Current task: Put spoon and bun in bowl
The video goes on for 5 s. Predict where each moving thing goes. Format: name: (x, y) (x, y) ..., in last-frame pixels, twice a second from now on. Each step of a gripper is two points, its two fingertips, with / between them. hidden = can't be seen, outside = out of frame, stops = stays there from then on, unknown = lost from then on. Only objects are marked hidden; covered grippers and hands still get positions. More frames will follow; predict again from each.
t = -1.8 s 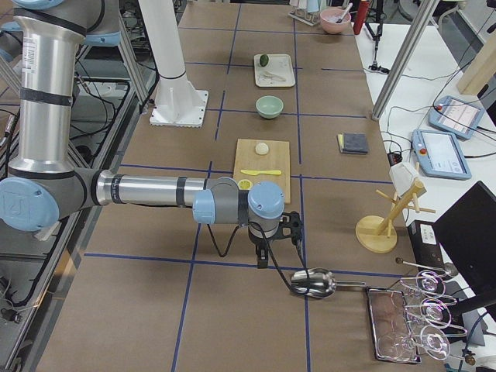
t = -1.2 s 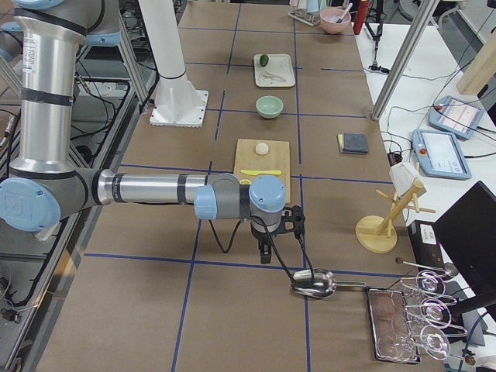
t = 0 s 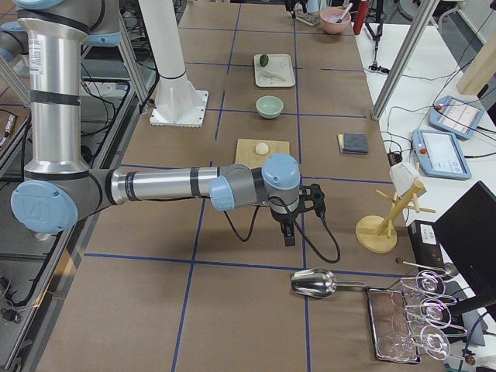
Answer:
white spoon: (273, 76) (273, 76) (273, 76) (273, 76) (273, 76) (274, 77) (276, 79) (278, 82) (274, 96) (274, 99) (275, 101)
robot's left gripper: (304, 11)/(293, 17) (293, 34)/(283, 37) (288, 55)/(281, 62) (281, 66)/(275, 73) (278, 72)/(273, 77) (276, 75)/(275, 76) (280, 72)/(280, 73) (283, 78)/(284, 79) (276, 93)/(277, 95) (274, 96)/(276, 99) (271, 87)/(275, 95)

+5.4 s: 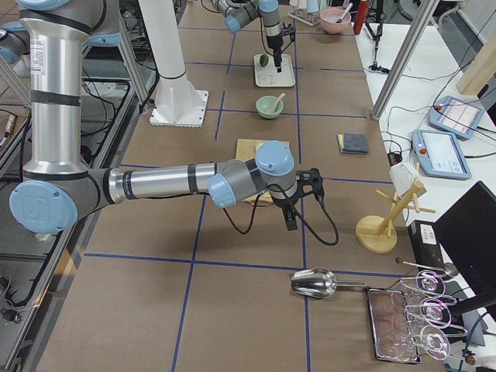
white round bun: (262, 148) (262, 148) (262, 148) (262, 148) (262, 148) (262, 148) (262, 148) (262, 145) (263, 143) (267, 128) (273, 109)
robot's left gripper: (279, 62)/(279, 72) (298, 22)/(293, 31) outside outside stops
robot's right gripper: (288, 199)/(293, 225) (288, 170)/(292, 194) (275, 144)/(279, 164) (264, 135)/(266, 153) (262, 131)/(264, 147) (262, 133)/(264, 147) (262, 139)/(264, 152) (263, 144)/(264, 150) (264, 144)/(264, 145) (268, 122)/(268, 122) (273, 105)/(273, 106)

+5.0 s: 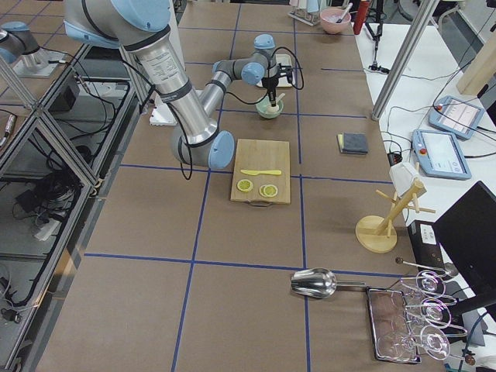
robot's right gripper: (273, 106)/(273, 106) (272, 102)/(272, 103) (271, 105)/(271, 106) (271, 100)/(270, 108) (283, 97)/(283, 109) (297, 122)/(301, 137) (293, 193)/(305, 212) (260, 256)/(265, 284) (260, 251)/(262, 279) stops

